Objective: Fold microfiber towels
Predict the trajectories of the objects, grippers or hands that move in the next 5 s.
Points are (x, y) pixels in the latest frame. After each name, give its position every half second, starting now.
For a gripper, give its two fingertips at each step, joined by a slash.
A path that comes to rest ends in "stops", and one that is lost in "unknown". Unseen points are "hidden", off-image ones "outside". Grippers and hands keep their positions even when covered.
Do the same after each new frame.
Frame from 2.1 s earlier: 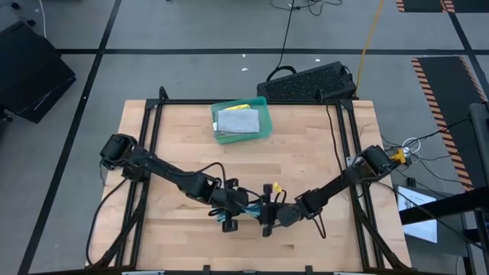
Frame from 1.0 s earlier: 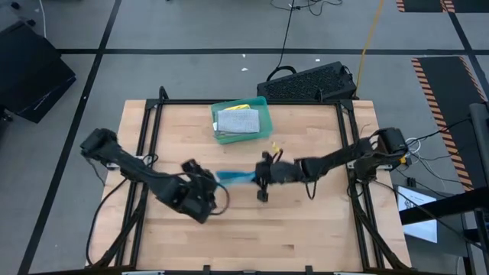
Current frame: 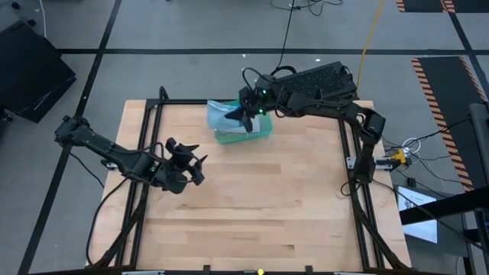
light blue microfiber towel: (225, 115) (220, 114) (221, 112) (224, 113) (227, 105) (228, 96) (219, 96) (214, 99) (215, 99) (217, 104) (221, 112)
robot's left gripper: (200, 145)/(207, 155) (203, 135)/(211, 144) (206, 110)/(214, 118) (210, 111)/(216, 119) (203, 100)/(209, 106) (208, 112)/(212, 119) (195, 104)/(201, 111) (197, 104)/(202, 113) (199, 105)/(204, 114) (201, 106)/(206, 115) (204, 110)/(208, 119)
robot's right gripper: (225, 117)/(225, 116) (216, 109)/(216, 109) (221, 113)/(221, 113) (228, 116)/(228, 116) (233, 105)/(233, 105) (228, 94)/(228, 94) (217, 93)/(217, 92) (214, 96)/(214, 96) (213, 96)/(213, 95) (214, 99)/(214, 99) (219, 112)/(219, 112)

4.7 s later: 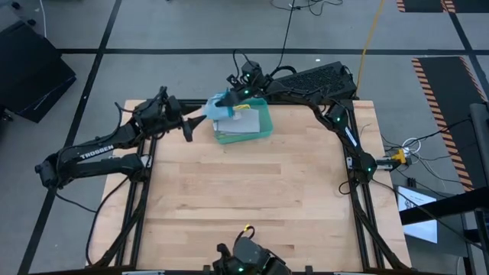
light blue microfiber towel: (219, 107) (222, 116) (229, 112) (234, 112) (238, 114) stops
robot's left gripper: (202, 107)/(206, 116) (205, 113)/(209, 123) (207, 119)/(211, 128) (209, 119)/(213, 128) (209, 119)/(212, 129) (209, 119)/(213, 129) (208, 116)/(213, 125) (228, 103)/(231, 110) (229, 109)/(229, 109) (231, 103)/(231, 104) (242, 111)/(243, 112)
robot's right gripper: (215, 105)/(215, 105) (222, 114)/(222, 114) (230, 108)/(230, 108) (235, 110)/(235, 110) (243, 111)/(244, 110) (251, 95)/(257, 89) (239, 113)/(240, 110) (256, 126)/(257, 125) (276, 134)/(276, 134) stops

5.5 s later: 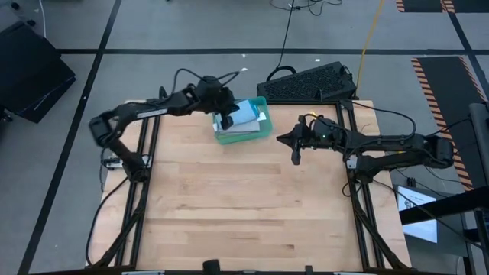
robot's left gripper: (239, 109)/(239, 110) (225, 122)/(225, 123) (214, 137)/(215, 138) (211, 142)/(211, 143) (207, 143)/(207, 144) (205, 145)/(205, 147) (205, 147)/(205, 148) (204, 147)/(204, 149) (203, 150)/(203, 151) (201, 153)/(202, 155) (195, 157)/(195, 159)
robot's right gripper: (276, 138)/(276, 138) (276, 145)/(276, 144) (279, 148)/(279, 147) (291, 152)/(291, 152) (298, 152)/(298, 151) (299, 157)/(299, 156) (299, 157)/(299, 157) (306, 159)/(306, 158) stops

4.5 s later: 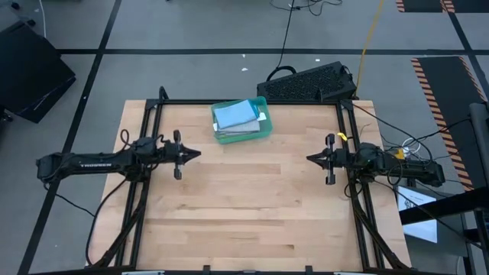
robot's left gripper: (201, 153)/(202, 155) (195, 157)/(195, 159) (193, 151)/(193, 152) (193, 159)/(193, 160) stops

